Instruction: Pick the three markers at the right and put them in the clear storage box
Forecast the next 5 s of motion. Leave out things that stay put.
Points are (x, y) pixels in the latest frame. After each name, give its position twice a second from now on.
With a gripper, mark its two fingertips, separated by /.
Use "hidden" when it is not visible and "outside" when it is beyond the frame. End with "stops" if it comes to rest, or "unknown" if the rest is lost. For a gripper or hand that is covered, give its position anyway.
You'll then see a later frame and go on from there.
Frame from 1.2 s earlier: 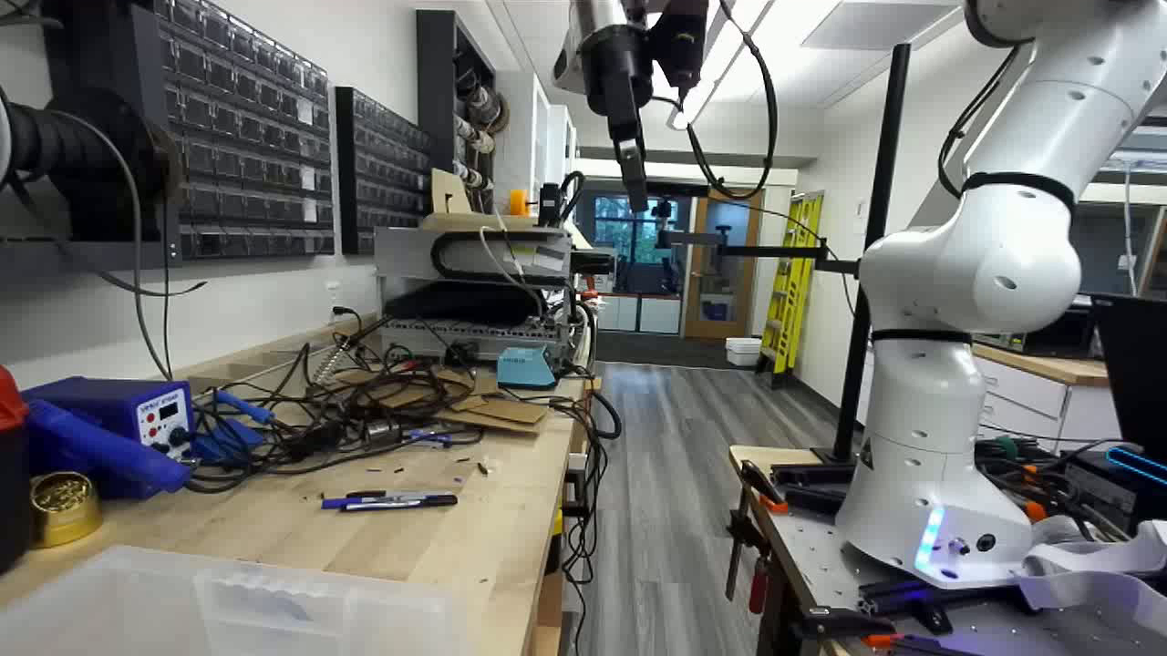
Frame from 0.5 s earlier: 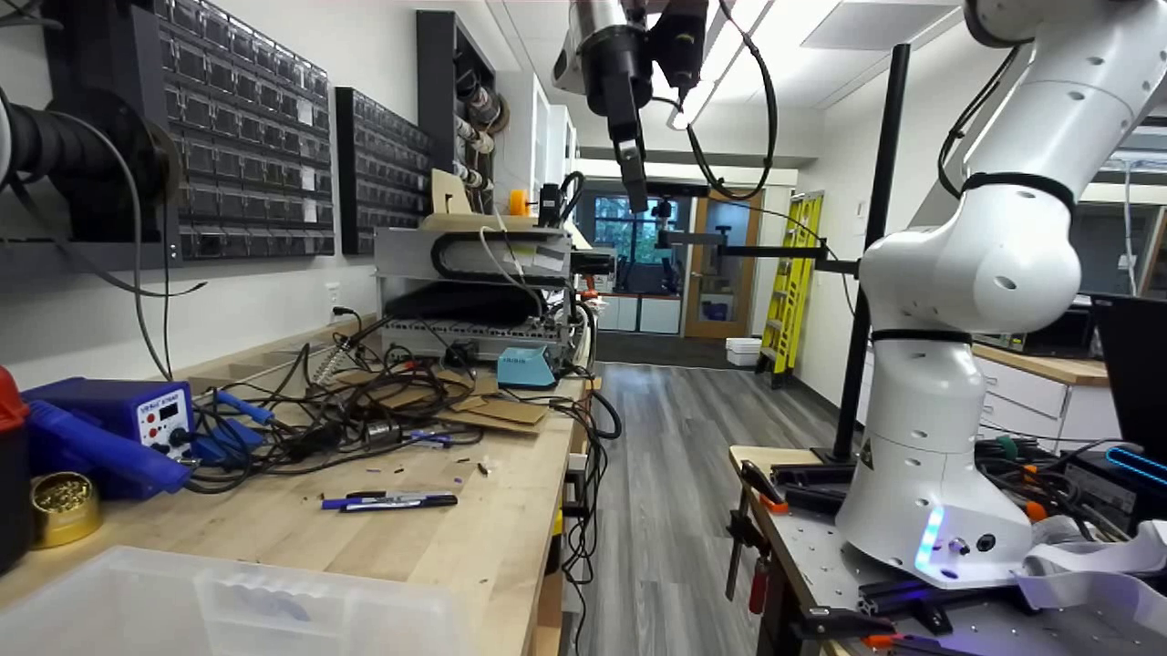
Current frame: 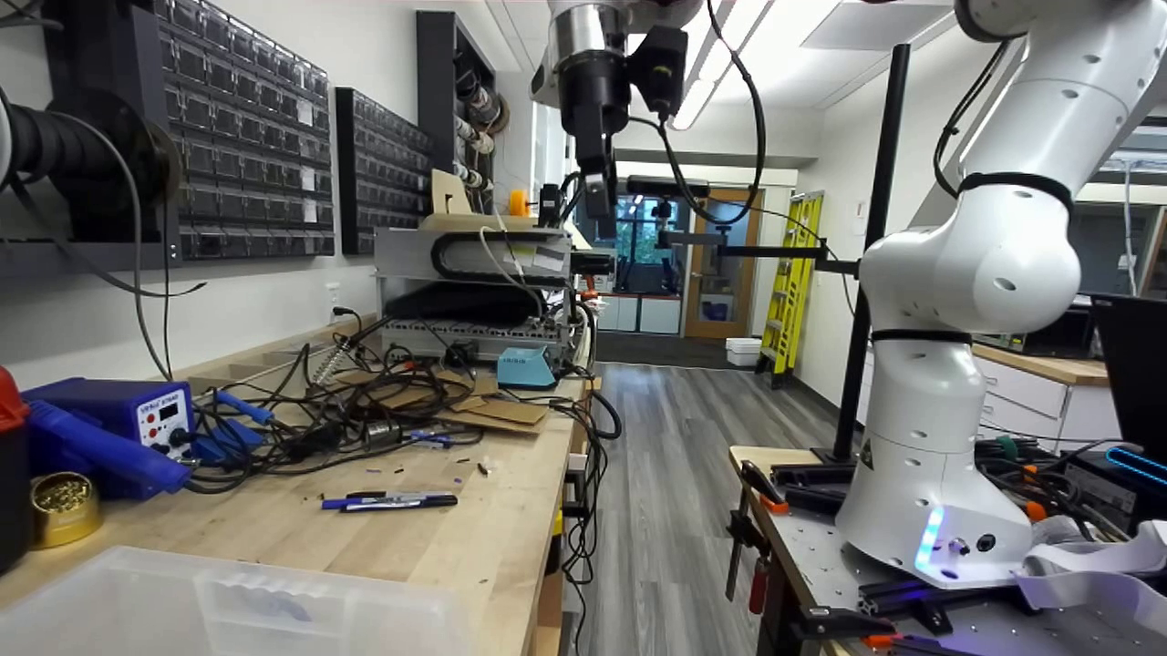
gripper: (607, 237)/(598, 219) (538, 308)/(522, 309) (531, 320)/(514, 324) (527, 323)/(510, 328) (470, 338)/(449, 347) (420, 373)/(408, 394) (395, 407)/(386, 437) (391, 430)/(386, 464) (399, 445)/(395, 480) (409, 463)/(407, 499) (413, 473)/(414, 509)

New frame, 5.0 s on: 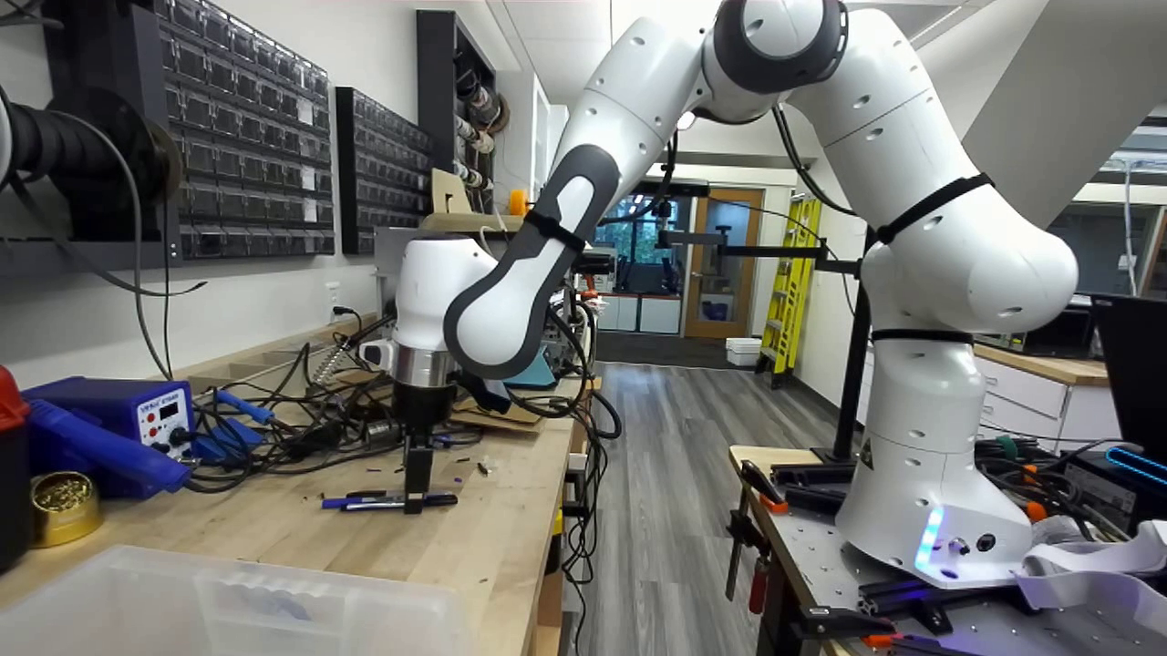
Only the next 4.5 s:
blue-capped marker: (374, 501) (373, 501) (363, 492) (359, 436) (356, 381) (357, 370) (326, 372) (288, 436) (232, 548) (199, 641)
gray marker with black cap: (394, 505) (394, 504) (392, 497) (389, 443) (387, 388) (392, 376) (368, 381) (342, 449) (295, 559) (266, 649)
black marker: (401, 497) (400, 496) (385, 481) (381, 425) (377, 370) (378, 357) (352, 354) (321, 414) (270, 521) (241, 612)
gripper: (413, 473)/(414, 509) (413, 492)/(413, 513) (407, 494)/(407, 499) (391, 443)/(391, 448) (402, 388)/(402, 392) (412, 376)/(410, 379) (389, 382)/(385, 385) (371, 439)/(364, 445) (318, 553)/(307, 565) (291, 654)/outside

